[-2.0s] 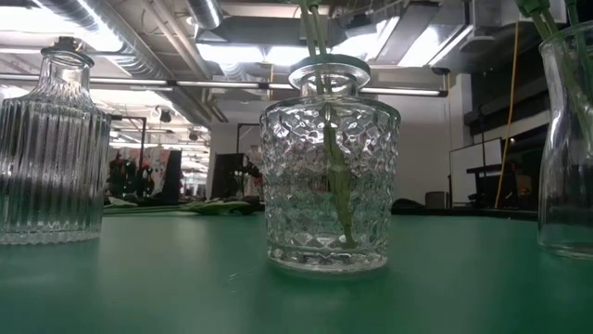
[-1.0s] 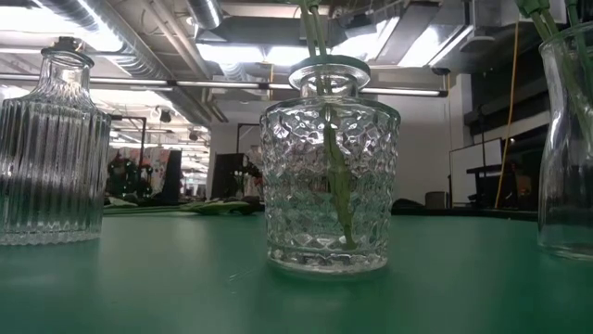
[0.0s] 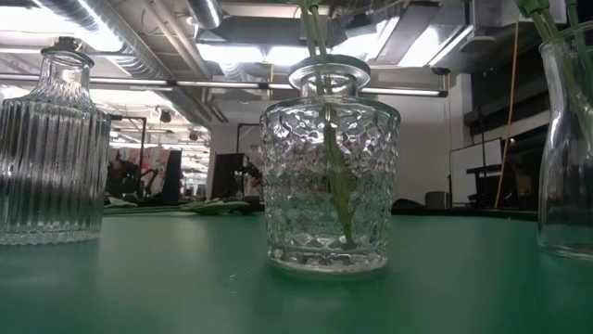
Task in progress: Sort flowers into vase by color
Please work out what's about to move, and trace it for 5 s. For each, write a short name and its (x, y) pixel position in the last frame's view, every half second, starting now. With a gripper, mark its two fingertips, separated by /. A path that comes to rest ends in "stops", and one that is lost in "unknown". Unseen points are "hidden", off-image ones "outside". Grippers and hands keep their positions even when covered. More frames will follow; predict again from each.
green-stemmed flower: hidden hidden hidden (311, 13) (316, 34) (320, 56) (329, 97) (335, 122) stops
robot's left gripper: outside outside outside outside outside outside outside outside (178, 12)/(187, 0) (136, 96)/(157, 96) (113, 159)/(138, 159)

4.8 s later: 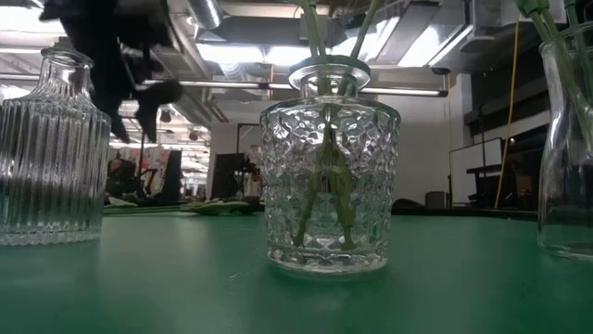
green-stemmed flower: (132, 205) (132, 205) (143, 169) (155, 132) (167, 96) hidden hidden (77, 16) (77, 30) hidden hidden
robot's left gripper: (130, 141)/(154, 140) (116, 177)/(141, 176) (108, 203)/(130, 204) (126, 208)/(127, 208) (183, 108)/(183, 108) outside outside outside outside outside outside

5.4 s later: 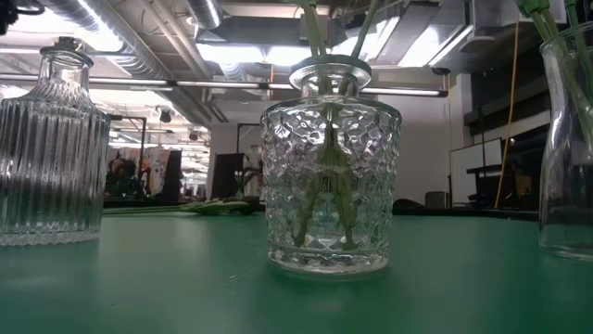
green-stemmed flower: hidden hidden hidden (76, 43) (73, 54) (67, 73) (62, 104) stops

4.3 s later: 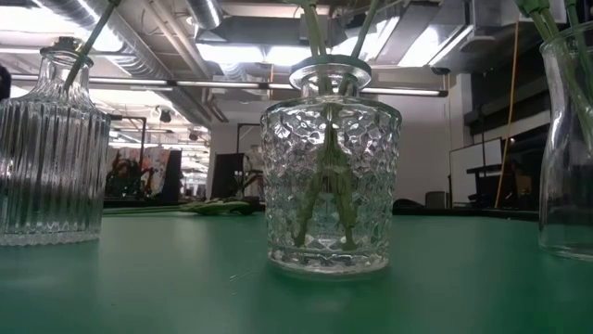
green-stemmed flower: (165, 208) (165, 208) (165, 208) (165, 208) (165, 208) (165, 208) (165, 208) (165, 208) (165, 208) (165, 208) (169, 196)
robot's left gripper: outside outside (122, 11)/outside outside outside (196, 17)/(201, 13) (215, 94)/(218, 88) (195, 159)/(201, 153) (193, 192)/(200, 190) (178, 210)/(184, 213) (173, 216)/(174, 216)

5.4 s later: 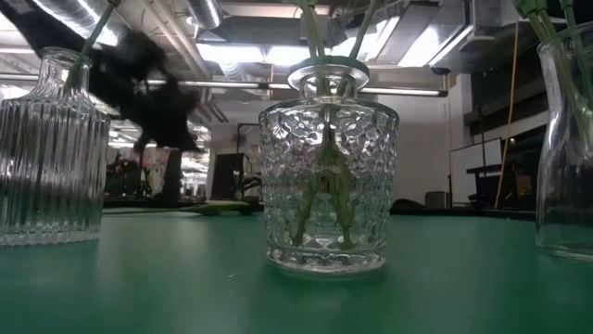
green-stemmed flower: (183, 148) (125, 26) (108, 16) (86, 19) (82, 19) (51, 19) (70, 26) (74, 41) (67, 46) (63, 57) (59, 68)
robot's left gripper: (201, 155)/(202, 154) outside outside outside outside outside outside outside outside outside outside

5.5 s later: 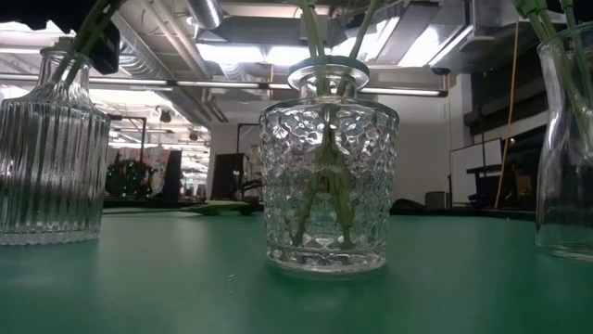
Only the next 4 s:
green-stemmed flower: (56, 79) (59, 90) (67, 98) (68, 108) stops
robot's left gripper: outside outside outside outside outside (139, 92)/(146, 72) (196, 153)/(203, 137) (194, 169)/(203, 167) (186, 194)/(194, 195)

